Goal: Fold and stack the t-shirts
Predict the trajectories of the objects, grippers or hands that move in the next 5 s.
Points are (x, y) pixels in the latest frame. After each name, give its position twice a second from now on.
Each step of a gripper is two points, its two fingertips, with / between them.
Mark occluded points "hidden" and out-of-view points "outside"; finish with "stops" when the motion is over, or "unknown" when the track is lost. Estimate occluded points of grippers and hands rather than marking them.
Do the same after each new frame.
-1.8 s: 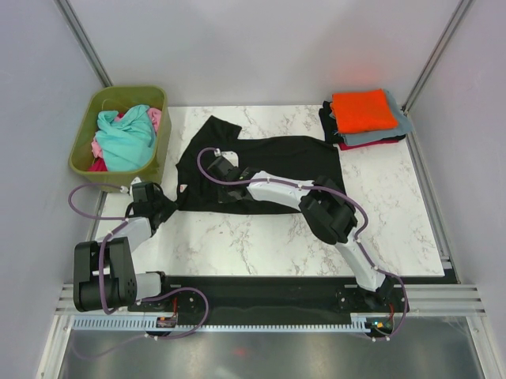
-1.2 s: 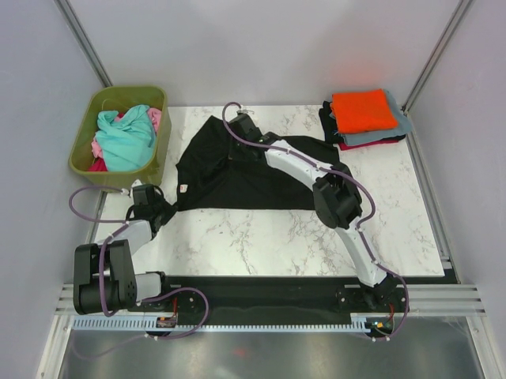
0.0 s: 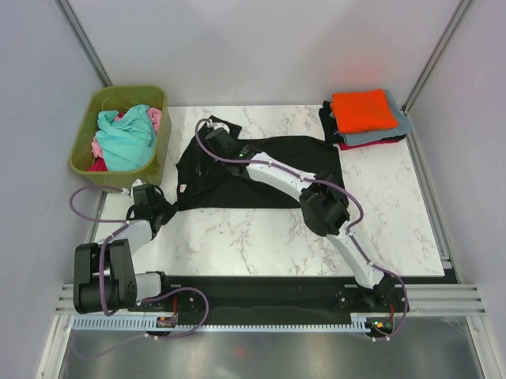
black t-shirt: (255, 169) (255, 169) (255, 169) (255, 169) (255, 169) (255, 169) (257, 174) (259, 181) (261, 187) (262, 191) (262, 191)
robot's left gripper: (176, 208)/(176, 208) (176, 208)/(176, 208) (177, 208)/(177, 208) (177, 208)/(177, 208) (177, 208)/(177, 208) (177, 208)/(177, 208) (175, 210)/(175, 210) (170, 212)/(170, 212) (171, 225)/(179, 213) (174, 177)/(185, 168) (203, 120)/(213, 116)
robot's right gripper: (199, 170)/(217, 168) (201, 177)/(216, 176) (202, 170)/(215, 169) (220, 112)/(239, 111) (314, 146)/(336, 157) (333, 195)/(349, 207) (348, 202)/(348, 202) (353, 211)/(353, 211) (348, 214)/(366, 233) (346, 192)/(363, 209) (326, 196)/(343, 207)

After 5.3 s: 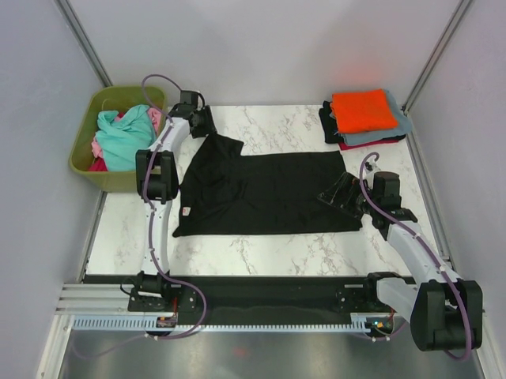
black t-shirt: (262, 191) (262, 191) (262, 191) (262, 191) (262, 191) (262, 191) (263, 194) (264, 198) (266, 204) stops
robot's left gripper: (206, 135)/(217, 132) (214, 135)/(216, 135) (211, 143)/(211, 143) (209, 143)/(209, 143) (208, 142)/(208, 142) (208, 142)/(208, 142) (210, 129)/(210, 129) (203, 150)/(203, 150) (195, 170)/(195, 170) (179, 186)/(190, 182) (197, 190)/(203, 187)
robot's right gripper: (319, 197)/(336, 206) (318, 196)/(335, 205) (316, 150)/(337, 159) (328, 148)/(345, 153) (335, 152)/(348, 156) (339, 153)/(339, 153) (338, 147)/(338, 147) (344, 162)/(344, 162) (346, 181)/(346, 181) (341, 190)/(364, 200) (247, 169)/(265, 166)

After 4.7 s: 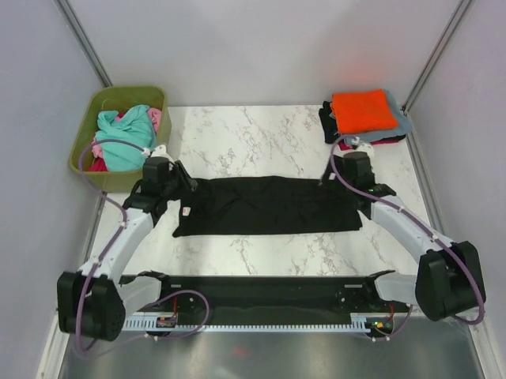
robot's left gripper: (187, 186)/(195, 183) (202, 181)/(207, 179) (202, 181)/(206, 179) (202, 181)/(204, 180) (202, 181)/(204, 180) (202, 181)/(204, 180) (202, 181)/(203, 180) (198, 176)/(203, 173) (211, 202)/(217, 200) (222, 221)/(228, 220) (210, 223)/(217, 221)
robot's right gripper: (321, 178)/(343, 185) (222, 168)/(237, 164) (215, 185)/(228, 180) (218, 191)/(230, 185) (218, 194)/(226, 190) (225, 192)/(225, 192) (241, 218)/(249, 212) (253, 203)/(274, 192) (295, 198)/(316, 195) stops

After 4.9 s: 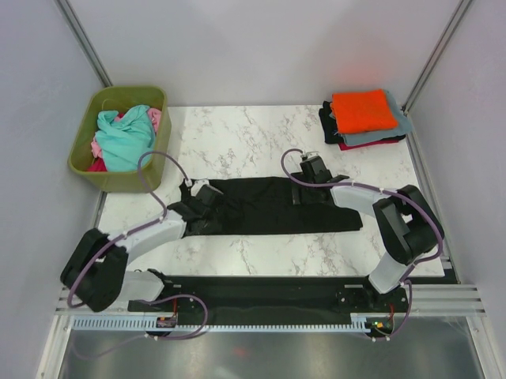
black t-shirt: (267, 206) (274, 206) (246, 203) (250, 202) (251, 202) (258, 199) (267, 195) (266, 197) stops
robot's left gripper: (209, 227)/(217, 225) (230, 185)/(235, 183) (249, 156)/(254, 155) (229, 135)/(242, 135) (211, 190)/(223, 189) (230, 230)/(240, 229) (259, 235)/(268, 233) (246, 232)/(256, 231) (228, 226)/(240, 225) (222, 250)/(232, 249) (225, 261)/(235, 260)
robot's right gripper: (296, 199)/(317, 196) (280, 209)/(299, 211) (224, 231)/(242, 233) (237, 213)/(261, 208) (242, 147)/(266, 145) (246, 151)/(267, 149) (252, 127)/(271, 130) (250, 141)/(270, 142) (285, 192)/(308, 192) (288, 256)/(303, 256) (292, 264)/(292, 264)

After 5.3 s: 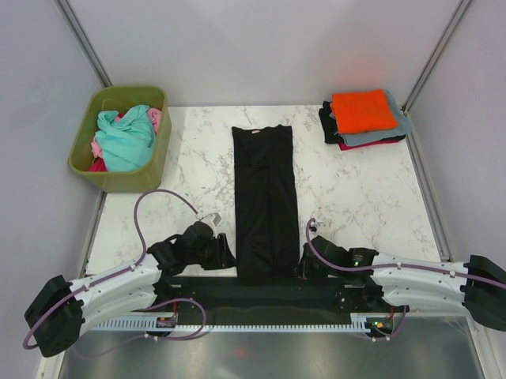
black t-shirt: (266, 204) (266, 204) (266, 204) (265, 198) (264, 191) (265, 181) (265, 173) stops
robot's left gripper: (227, 263)/(237, 263) (232, 279)/(243, 279) (233, 280)/(244, 280) (246, 274)/(246, 274) (248, 247)/(248, 247) (238, 198)/(238, 198) (244, 174)/(244, 174) (245, 166)/(245, 166) (240, 160)/(249, 159) (231, 135)/(242, 134) (226, 207)/(238, 206)
robot's right gripper: (295, 273)/(295, 273) (293, 271)/(293, 271) (293, 271)/(293, 271) (293, 271)/(293, 271) (285, 245)/(285, 245) (289, 196)/(289, 196) (289, 176)/(289, 176) (288, 165)/(288, 165) (277, 155)/(294, 157) (286, 145)/(305, 147) (291, 210)/(307, 213)

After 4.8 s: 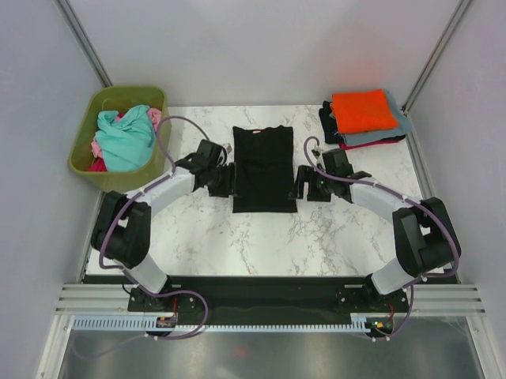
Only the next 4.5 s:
black t-shirt: (264, 170) (264, 170) (264, 170) (264, 170) (263, 177) (262, 187) (262, 186) (260, 181) (261, 172) (263, 167)
robot's left gripper: (229, 195)/(241, 194) (226, 215)/(238, 214) (228, 213)/(240, 211) (235, 209)/(239, 208) (241, 212)/(241, 212) (236, 211)/(236, 211) (230, 185)/(230, 185) (227, 164)/(227, 164) (235, 149)/(235, 149) (225, 144)/(235, 139)
robot's right gripper: (289, 197)/(307, 199) (289, 211)/(299, 214) (291, 213)/(293, 213) (291, 213)/(291, 213) (295, 213)/(295, 213) (302, 205)/(302, 205) (297, 176)/(297, 176) (294, 160)/(294, 160) (290, 150)/(290, 150) (284, 128)/(302, 135)

